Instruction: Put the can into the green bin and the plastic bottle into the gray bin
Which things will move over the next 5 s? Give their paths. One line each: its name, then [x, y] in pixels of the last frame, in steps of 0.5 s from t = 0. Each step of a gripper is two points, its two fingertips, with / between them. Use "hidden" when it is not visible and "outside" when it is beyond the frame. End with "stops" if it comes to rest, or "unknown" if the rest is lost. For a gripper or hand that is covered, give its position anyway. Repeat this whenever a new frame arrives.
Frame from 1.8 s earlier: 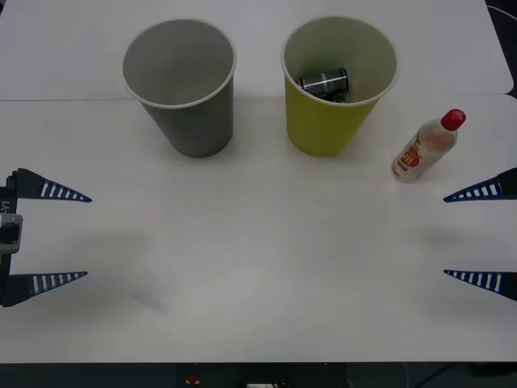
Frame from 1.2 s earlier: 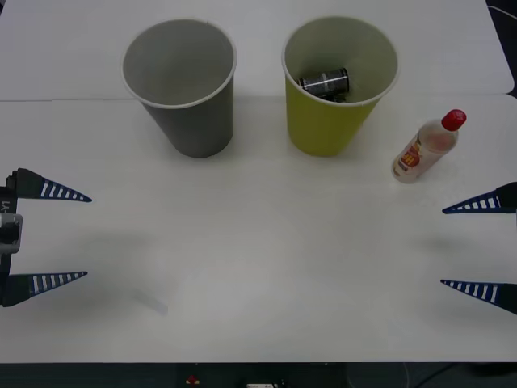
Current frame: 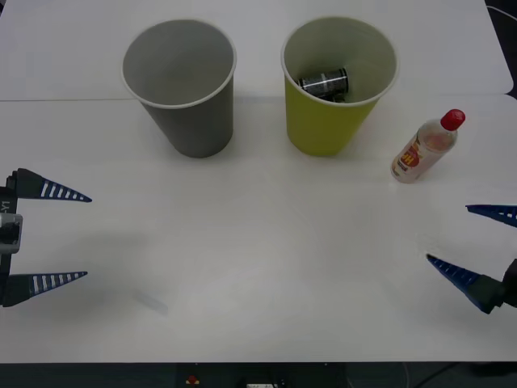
robot's right gripper: [433, 256]/[470, 210] [435, 227]/[488, 205] [429, 225]/[486, 215] [415, 216]/[466, 213] [411, 201]/[461, 199] [404, 183]/[453, 181] [398, 166]/[447, 165] [399, 151]/[447, 151] [398, 141]/[447, 141] [410, 140]/[429, 140] [414, 138]/[425, 138]

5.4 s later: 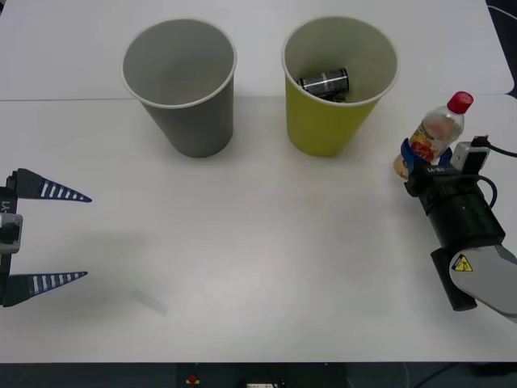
plastic bottle with red cap: [431, 137] [445, 141] [448, 146] [441, 171] [433, 168] [405, 132] [356, 83] [304, 56] [251, 44] [197, 32] [171, 23]
robot's right gripper: [414, 139]/[425, 139] [423, 145]/[435, 144] [424, 157]/[436, 150] [421, 187]/[430, 176] [418, 195]/[427, 186] [386, 151]/[395, 141] [340, 104]/[348, 94] [279, 56]/[288, 47] [224, 43]/[234, 34] [178, 36]/[189, 28] [156, 27]/[167, 19]

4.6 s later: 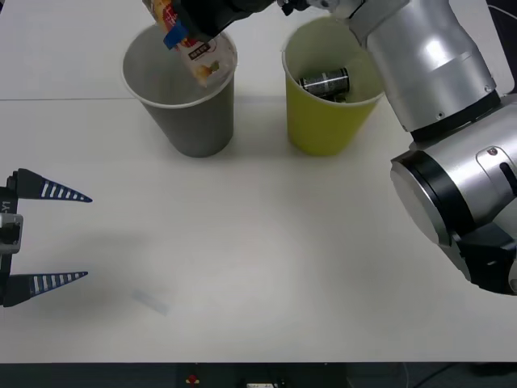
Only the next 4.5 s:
plastic bottle with red cap: [187, 29] [170, 28] [201, 103] [191, 109] [183, 111] stops
robot's right gripper: [171, 33]/[182, 25] [152, 26]/[166, 15] [133, 28]/outside [158, 23]/outside [198, 39]/outside [254, 72]/[282, 22] [329, 118]/[343, 56] [411, 177]/[415, 107] [456, 225]/[456, 152] [465, 233]/[464, 162]

